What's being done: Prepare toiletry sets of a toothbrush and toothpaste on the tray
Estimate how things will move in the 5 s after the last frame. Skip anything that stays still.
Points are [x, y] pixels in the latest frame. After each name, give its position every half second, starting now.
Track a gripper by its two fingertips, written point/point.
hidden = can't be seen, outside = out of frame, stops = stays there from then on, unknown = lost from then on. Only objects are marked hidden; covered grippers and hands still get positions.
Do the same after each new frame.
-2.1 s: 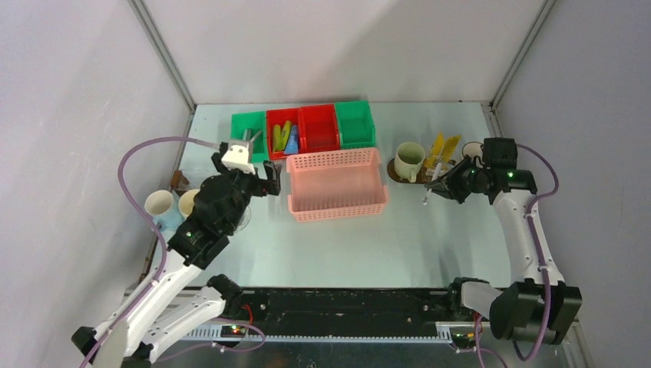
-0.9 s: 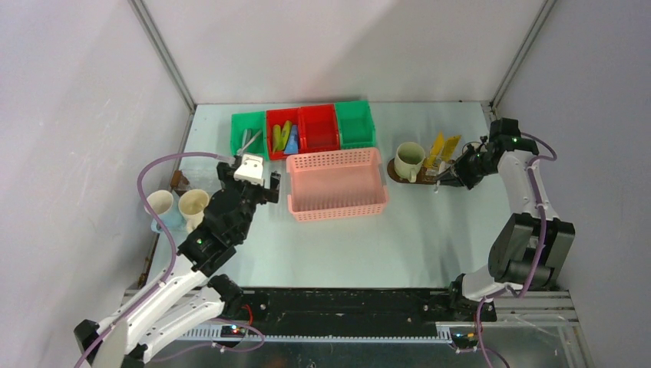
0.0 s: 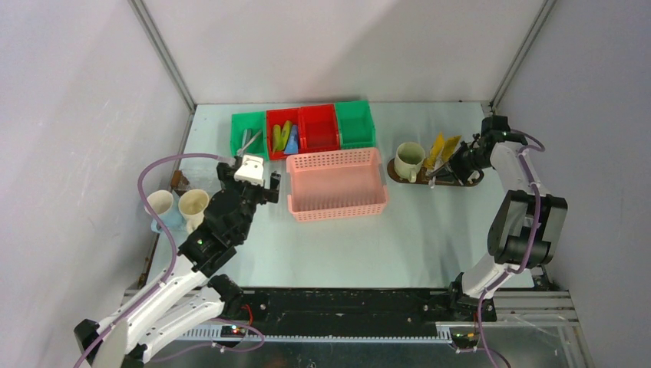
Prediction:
robot's left gripper: [242, 164]/[275, 171] [242, 165]/[275, 172] [242, 164]/[275, 172] [242, 164]/[275, 172] [241, 164]/[274, 171] [241, 164]/[274, 171] [237, 165]/[270, 168] [232, 159]/[265, 157] [220, 163]/[246, 151] [222, 157]/[239, 142] [229, 154]/[242, 139]
robot's right gripper: [432, 177]/[432, 177] [435, 172]/[435, 173] [435, 170]/[436, 171] [435, 169]/[437, 172] [438, 160]/[444, 168] [461, 137]/[482, 160] [474, 167]/[509, 177] [469, 177]/[508, 180] [451, 179]/[489, 178] [462, 180]/[499, 184] [475, 180]/[512, 188]

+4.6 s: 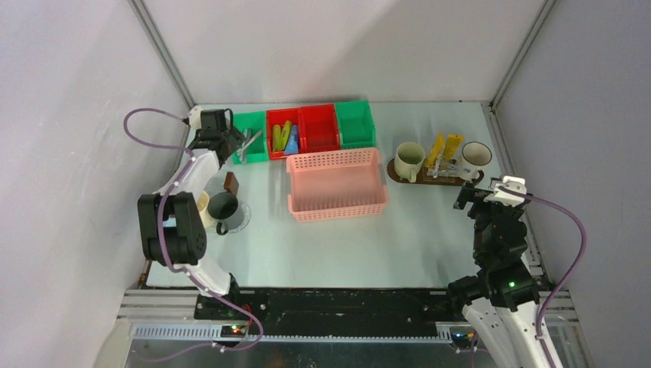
robot's left gripper: [223, 154]/[238, 139] [230, 156]/[243, 142] [235, 156]/[245, 144] [238, 156]/[248, 145] [235, 154]/[247, 144] [241, 152]/[251, 145] [245, 154]/[253, 150] [244, 153]/[249, 151] [246, 153]/[250, 152] [248, 153]/[249, 153] [251, 149]/[251, 148]

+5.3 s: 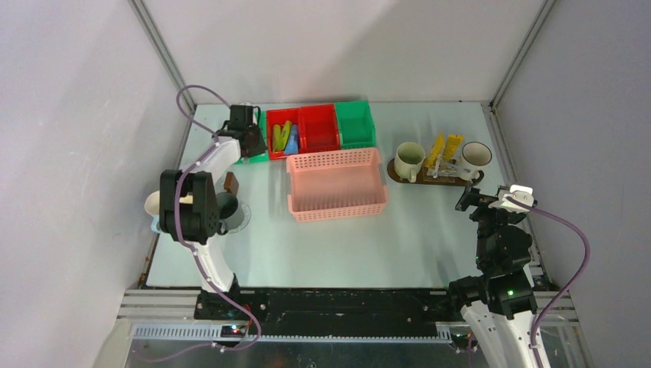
pink toothbrush: hidden hidden hidden hidden [247, 142] [221, 177] hidden hidden hidden hidden [227, 213]
robot's left gripper: [262, 151]/[262, 151] [258, 156]/[263, 154] [259, 162]/[265, 159] [260, 153]/[260, 153] [248, 158]/[249, 158] [222, 189]/[223, 189] [223, 232]/[223, 231] [230, 232]/[230, 232] [232, 233]/[234, 231] [218, 228]/[236, 209] [214, 182]/[237, 165]
robot's right gripper: [469, 181]/[505, 187] [469, 181]/[505, 187] [468, 181]/[504, 188] [468, 181]/[504, 188] [465, 182]/[501, 187] [455, 184]/[491, 186] stops

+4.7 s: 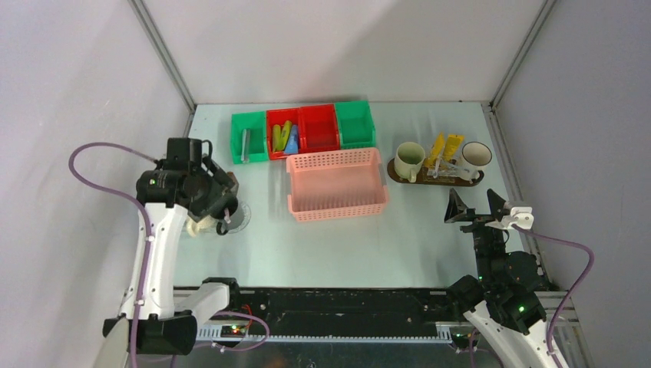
grey toothbrush: [246, 145] [246, 145] [246, 145] [246, 145] [246, 145] [246, 145] [246, 145] [245, 145] [238, 150] [217, 177] [199, 203]
robot's left gripper: [210, 211]/[231, 189] [226, 167]/[249, 156] [243, 143]/[258, 139] [245, 133]/[255, 131] [247, 146]/[254, 144] [245, 145]/[252, 144] [247, 149]/[253, 148] [251, 149]/[251, 149] [241, 135]/[241, 135] [217, 165]/[217, 165] [198, 206]/[198, 206]

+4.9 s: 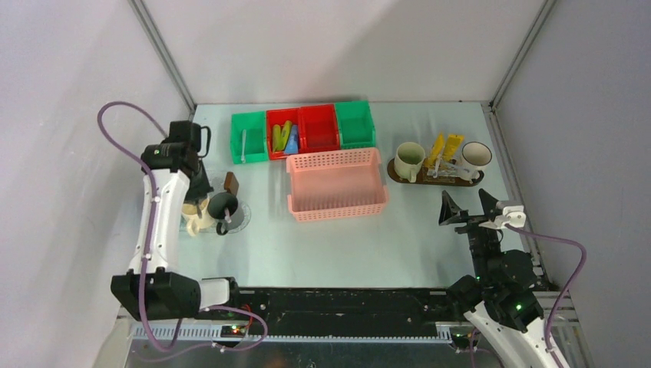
grey toothbrush: [198, 202] [202, 213] [203, 219] [199, 216] [196, 213] [196, 213] hidden hidden [196, 213] stops
robot's left gripper: [198, 202]/[198, 202] [208, 230]/[208, 230] [205, 221]/[205, 221] [199, 220]/[201, 219] [180, 223]/[202, 210] [180, 178]/[210, 168] [206, 131]/[233, 126] [232, 125]/[249, 123] [241, 137]/[253, 135] [240, 147]/[252, 145] [243, 150]/[252, 148]
robot's right gripper: [444, 190]/[478, 188] [438, 192]/[472, 188] [439, 192]/[472, 189] [438, 192]/[472, 189] [438, 192]/[472, 189] [443, 190]/[478, 189] [460, 186]/[495, 190] [470, 185]/[506, 192] stops

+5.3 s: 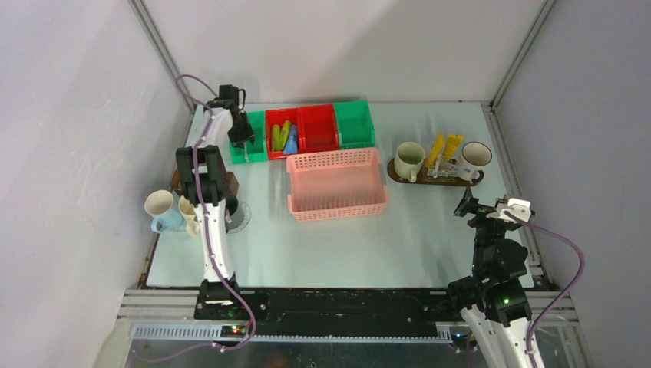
pale blue toothbrush: [245, 145] [247, 145] [244, 142] [233, 145] [195, 189] [170, 202] hidden hidden hidden hidden hidden
robot's left gripper: [244, 147]/[252, 144] [246, 142]/[247, 142] [244, 134]/[244, 134] [234, 141]/[234, 141] [190, 178]/[190, 178] [169, 199]/[169, 199] [157, 218]/[157, 218] [164, 211]/[164, 211] [166, 210]/[167, 209] [159, 208]/[168, 205] [151, 193]/[173, 185]
robot's right gripper: [469, 186]/[504, 193] [468, 186]/[503, 193] [465, 186]/[501, 192] [459, 187]/[494, 191] [448, 190]/[482, 191] [443, 191]/[477, 191] [439, 191]/[473, 190] [435, 193]/[468, 191] [431, 195]/[464, 192] stops

